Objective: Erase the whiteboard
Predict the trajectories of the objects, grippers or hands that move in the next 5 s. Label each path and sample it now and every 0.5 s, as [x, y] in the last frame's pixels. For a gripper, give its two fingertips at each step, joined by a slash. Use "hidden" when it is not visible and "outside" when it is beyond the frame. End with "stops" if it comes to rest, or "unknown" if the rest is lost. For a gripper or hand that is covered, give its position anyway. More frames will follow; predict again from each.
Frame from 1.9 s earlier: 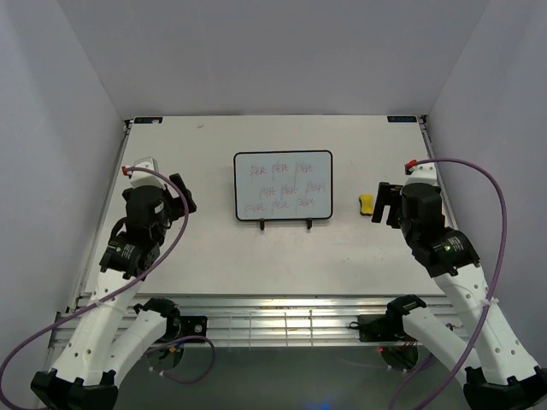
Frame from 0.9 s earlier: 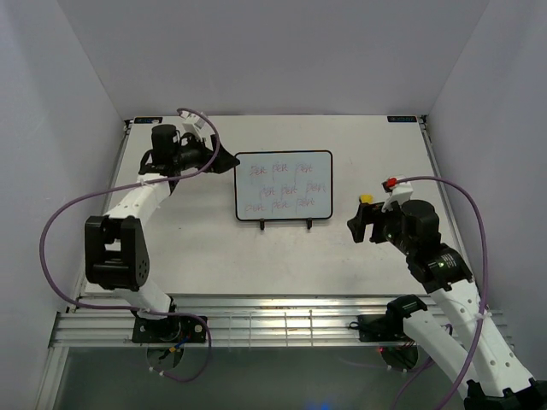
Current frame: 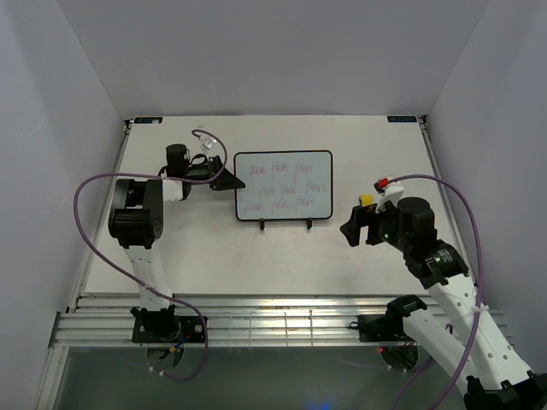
robot's right gripper: [341, 226]/[366, 219] [341, 227]/[366, 219] [340, 228]/[365, 219] [342, 223]/[369, 219] [361, 197]/[380, 199] [360, 200]/[372, 200] [360, 199]/[372, 199] [360, 201]/[371, 201] [359, 206]/[372, 206] [363, 203]/[377, 203] [368, 206]/[381, 206]

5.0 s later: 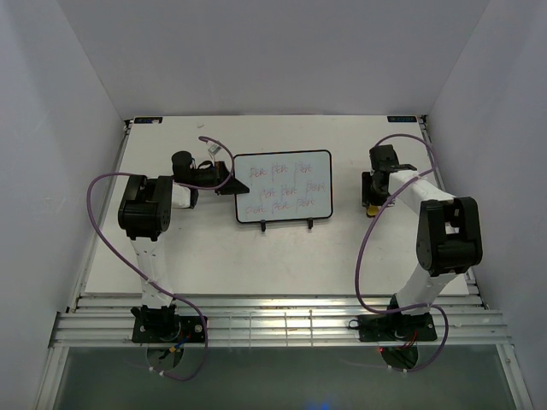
yellow eraser: [373, 207] [373, 207] [375, 206] [374, 206] [373, 206] [373, 206] [365, 199] [291, 189] [253, 186] [250, 187] [255, 182]
robot's right gripper: [368, 206]/[382, 206] [365, 206]/[378, 205] [366, 206]/[380, 205] [364, 204]/[379, 204] [365, 203]/[379, 203] [365, 206]/[376, 206] [365, 203]/[374, 203] [277, 177]/[285, 172] [250, 173]/[257, 168] [248, 178]/[256, 173] [252, 180]/[260, 176]

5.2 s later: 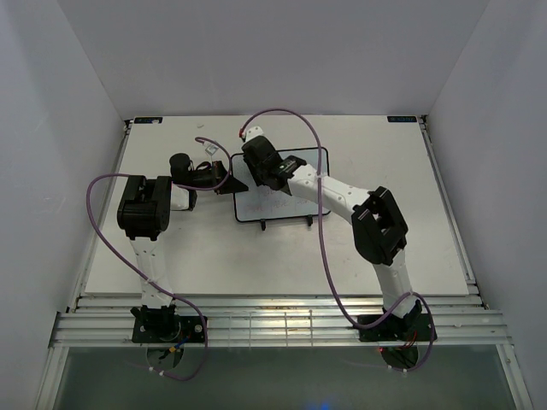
yellow eraser: [259, 179] [250, 172] [254, 195] [257, 205] [251, 196] [246, 186] [241, 176] [248, 188] [242, 184] [263, 182] [300, 181]
robot's right gripper: [262, 174]/[269, 170] [253, 166]/[260, 162] [253, 187]/[260, 182] [261, 203]/[268, 197] [252, 190]/[259, 184] [254, 185]/[262, 180] [246, 172]/[253, 167] [254, 186]/[262, 181] [251, 182]/[258, 177] [249, 180]/[256, 175] [304, 180]/[312, 177]

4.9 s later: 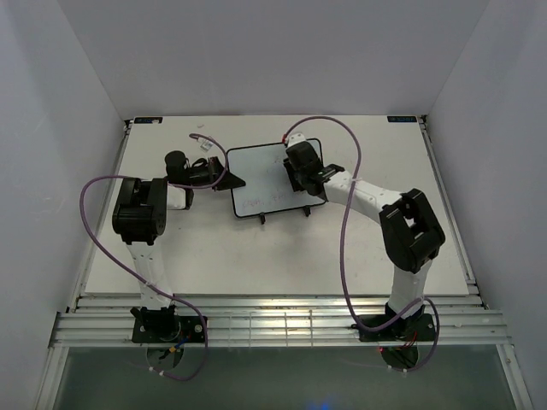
black-framed whiteboard: [277, 178] [275, 166] [308, 173] [311, 205] [307, 223] [309, 232] [308, 238] [309, 238] [307, 241] [306, 226] [303, 221]
yellow eraser: [296, 182] [314, 177] [318, 169] [302, 206] [324, 212] [290, 218] [330, 215] [292, 207] [312, 214] [314, 218] [291, 232]
robot's left gripper: [245, 183]/[245, 183] [243, 171]/[243, 172] [273, 178]/[274, 178] [279, 212]/[280, 211] [273, 226]/[273, 226] [277, 235]/[277, 235] [277, 238]/[278, 237] [277, 238]/[277, 237] [277, 240]/[278, 239] [277, 228]/[278, 228] [277, 224]/[278, 223]
robot's right gripper: [295, 181]/[303, 178] [309, 171]/[318, 168] [312, 171]/[322, 167] [294, 214]/[302, 210] [333, 211]/[342, 209] [284, 218]/[291, 213] [338, 212]/[347, 210] [283, 209]/[291, 205] [315, 212]/[323, 210] [301, 220]/[309, 216] [290, 231]/[297, 227]

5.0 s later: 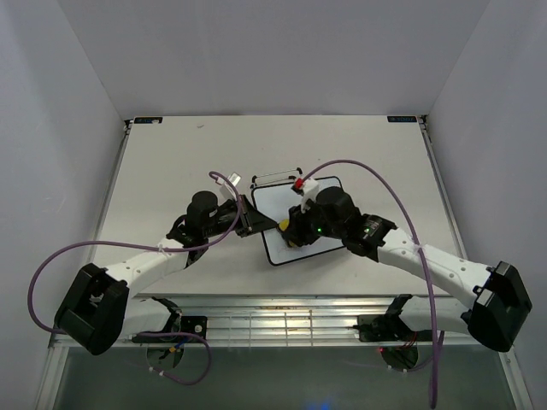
black-framed whiteboard: [303, 220] [299, 210] [298, 207] [298, 199] [297, 203] [295, 209] [300, 218] [303, 224] [305, 225] [307, 233] [305, 232]
yellow eraser: [289, 233] [307, 223] [278, 236] [284, 232] [310, 223] [332, 218] [315, 218] [340, 213] [315, 206] [346, 214] [347, 225]
robot's left gripper: [277, 224]/[277, 223] [275, 217]/[276, 216] [272, 214]/[273, 214] [272, 209]/[273, 208] [272, 212]/[272, 212] [273, 213]/[273, 213] [274, 223]/[275, 222] [276, 226]/[277, 226] [278, 227]/[278, 226] [278, 233]/[278, 233] [276, 235]/[277, 235]
robot's right gripper: [284, 234]/[291, 229] [302, 223]/[310, 220] [272, 237]/[279, 232] [283, 230]/[290, 226] [277, 240]/[284, 235] [321, 215]/[328, 213] [308, 220]/[314, 217] [336, 212]/[343, 211] [311, 206]/[318, 203] [342, 213]/[349, 212] [342, 225]/[349, 225]

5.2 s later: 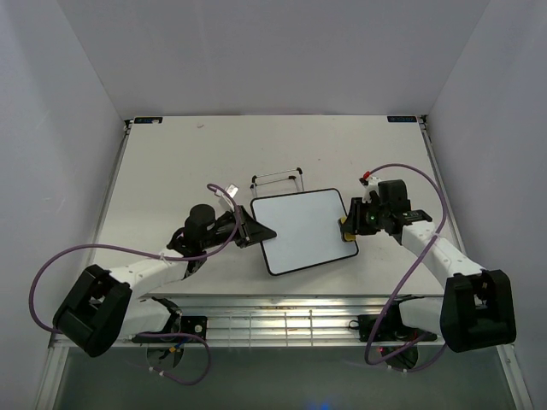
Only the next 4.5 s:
black-framed whiteboard: [304, 231] [309, 230] [310, 231] [309, 233] [308, 232] [306, 231] [307, 227] [305, 217] [302, 212] [301, 219]
yellow eraser: [347, 229] [304, 218] [311, 214] [317, 220] [290, 233] [290, 239] [292, 246] [291, 252] [293, 238] [302, 227]
robot's left gripper: [276, 233]/[276, 233] [279, 230]/[280, 229] [280, 235]/[281, 235] [281, 235]/[281, 234] [280, 232]/[281, 231] [279, 232]/[279, 232] [279, 228]/[280, 228] [280, 223]/[280, 223] [279, 218]/[280, 218] [280, 226]/[280, 225]
robot's right gripper: [342, 228]/[349, 228] [313, 209]/[320, 207] [277, 222]/[284, 217] [329, 217]/[337, 215] [283, 235]/[289, 230] [282, 238]/[290, 234] [288, 248]/[296, 244] [279, 260]/[286, 255] [296, 233]/[303, 230] [285, 233]/[292, 228]

